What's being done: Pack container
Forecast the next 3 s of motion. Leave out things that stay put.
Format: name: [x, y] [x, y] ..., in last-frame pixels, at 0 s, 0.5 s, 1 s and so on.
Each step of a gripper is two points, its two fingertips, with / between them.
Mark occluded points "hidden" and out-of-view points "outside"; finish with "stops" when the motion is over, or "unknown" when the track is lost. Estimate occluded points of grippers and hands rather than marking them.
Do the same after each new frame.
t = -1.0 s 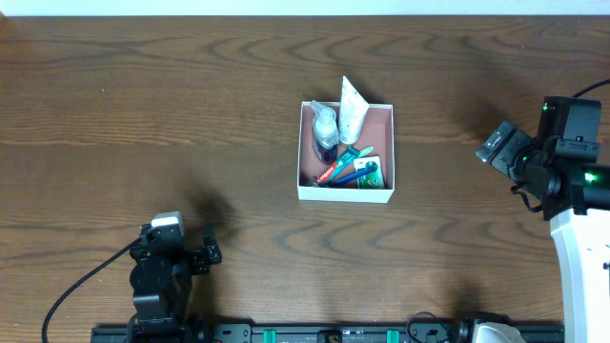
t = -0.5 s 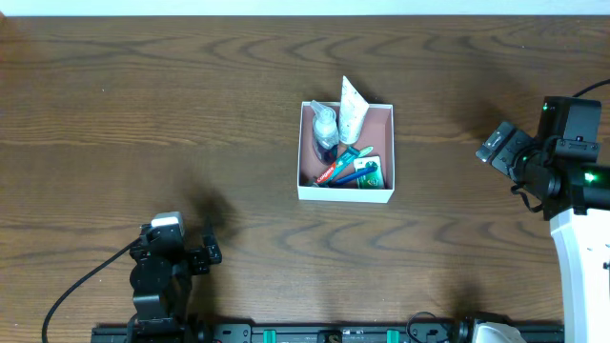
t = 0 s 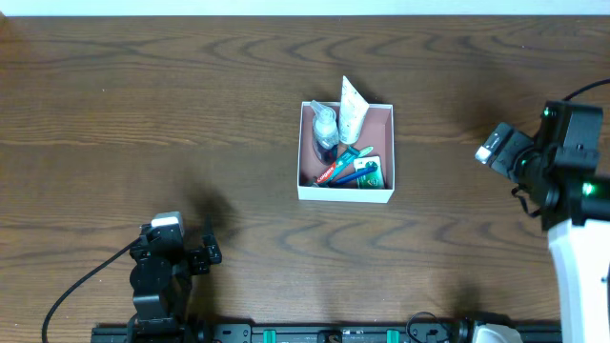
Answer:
robot's right gripper: [487, 137]/[536, 163] [443, 189]/[496, 186] [429, 215]/[478, 210] stops

